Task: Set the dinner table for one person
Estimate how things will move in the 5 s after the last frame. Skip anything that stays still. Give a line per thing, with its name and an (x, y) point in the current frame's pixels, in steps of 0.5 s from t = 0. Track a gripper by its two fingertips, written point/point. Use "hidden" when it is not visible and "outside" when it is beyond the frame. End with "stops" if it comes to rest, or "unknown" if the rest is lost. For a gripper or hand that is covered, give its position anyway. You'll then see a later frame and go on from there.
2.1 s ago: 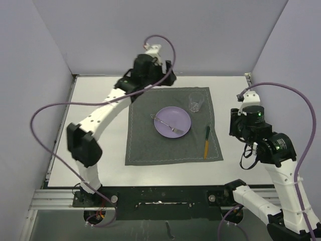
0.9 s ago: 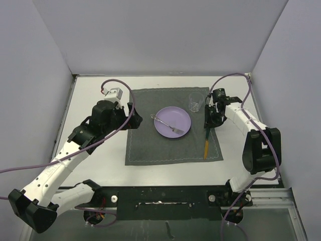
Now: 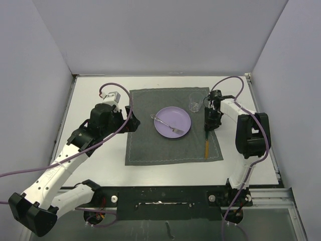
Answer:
robot's left gripper: (124, 123)/(139, 122) (123, 124)/(138, 123) (122, 124)/(137, 123) (122, 124)/(137, 123) (121, 125)/(136, 124) (120, 127)/(136, 125) (120, 127)/(135, 126) stops
robot's right gripper: (206, 130)/(209, 130) (206, 129)/(209, 129) (206, 128)/(209, 128) (209, 116)/(211, 116) (208, 125)/(210, 125) (205, 129)/(209, 129) (206, 129)/(210, 129) (206, 128)/(209, 129) (211, 124)/(212, 124) (211, 120)/(214, 121) (206, 132)/(211, 133)

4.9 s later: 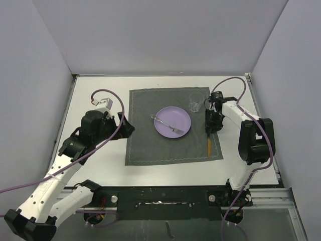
yellow knife with green handle: (209, 140) (208, 144) (208, 143) (208, 142) (206, 135) (205, 130) (205, 125) (200, 131) (200, 138) (200, 141) (200, 141)
robot's left gripper: (119, 129)/(134, 128) (119, 131)/(134, 129) (119, 131)/(134, 130) (119, 132)/(134, 130) (119, 133)/(134, 131) (119, 134)/(133, 133) (117, 136)/(132, 135) (118, 138)/(133, 136) (120, 139)/(135, 137) stops
robot's right gripper: (206, 132)/(211, 132) (204, 138)/(208, 139) (205, 138)/(209, 139) (206, 138)/(208, 138) (206, 129)/(209, 129) (201, 128)/(204, 127) (198, 124)/(199, 121) (195, 131)/(194, 129) (203, 143)/(201, 140) (199, 141)/(198, 139) (197, 139)/(196, 138)

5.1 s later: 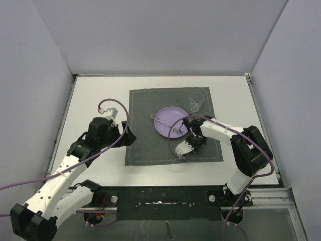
robot's left gripper: (121, 139)/(135, 137) (121, 139)/(136, 138) (122, 141)/(136, 139) (118, 142)/(132, 141) (115, 145)/(130, 144) (114, 148)/(128, 146) (115, 149)/(129, 147) (115, 149)/(129, 148) (114, 151)/(128, 149) stops
robot's right gripper: (199, 143)/(197, 141) (204, 145)/(193, 132) (198, 119)/(202, 99) (194, 135)/(214, 129) (193, 136)/(211, 145) (192, 140)/(202, 154) (190, 134)/(196, 146) (189, 135)/(194, 147) (188, 140)/(193, 151) (194, 143)/(198, 153) (191, 145)/(195, 153)

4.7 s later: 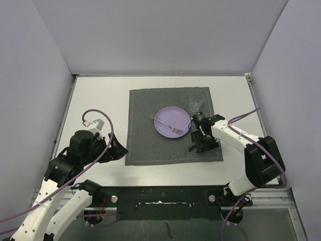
yellow knife with green handle: (201, 142) (201, 142) (201, 142) (201, 141) (203, 139) (203, 138) (201, 139) (198, 139) (196, 139) stops
robot's right gripper: (193, 143)/(197, 152) (191, 145)/(195, 152) (192, 146)/(196, 152) (192, 148)/(193, 150) (195, 145)/(197, 147) (196, 145)/(197, 148) (195, 149)/(197, 151) (191, 145)/(196, 150) (189, 144)/(195, 149) (187, 143)/(191, 146) (188, 144)/(190, 145)

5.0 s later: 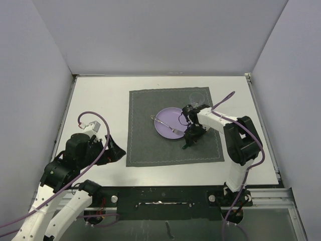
yellow knife with green handle: (195, 138) (195, 139) (199, 135) (203, 133) (201, 137) stops
robot's left gripper: (111, 154)/(125, 152) (111, 155)/(125, 152) (110, 153)/(124, 150) (112, 152)/(125, 149) (112, 153)/(126, 150) (112, 153)/(126, 150) (112, 154)/(126, 150) (113, 154)/(126, 150) (119, 154)/(131, 149) (125, 157)/(132, 149) (137, 136)/(139, 134)
robot's right gripper: (188, 144)/(190, 145) (184, 143)/(187, 144) (204, 147)/(207, 146) (206, 142)/(208, 142) (199, 148)/(201, 147) (200, 146)/(202, 145) (199, 145)/(202, 145) (191, 144)/(206, 144) (190, 138)/(206, 137) (179, 131)/(192, 126) (179, 134)/(191, 128)

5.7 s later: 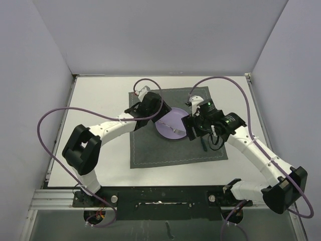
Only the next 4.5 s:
silver fork: (169, 126) (169, 126) (169, 126) (169, 126) (168, 126) (168, 126) (168, 125) (163, 121) (144, 120) (124, 125)
robot's left gripper: (163, 114)/(170, 109) (164, 128)/(172, 123) (166, 126)/(174, 121) (165, 130)/(172, 125) (166, 127)/(170, 124) (168, 126)/(169, 125) (169, 124)/(170, 124) (170, 119)/(170, 119) (148, 105)/(149, 106) (127, 124)/(127, 124)
robot's right gripper: (187, 135)/(200, 128) (194, 138)/(208, 130) (197, 139)/(211, 131) (199, 139)/(213, 132) (200, 140)/(215, 133) stops

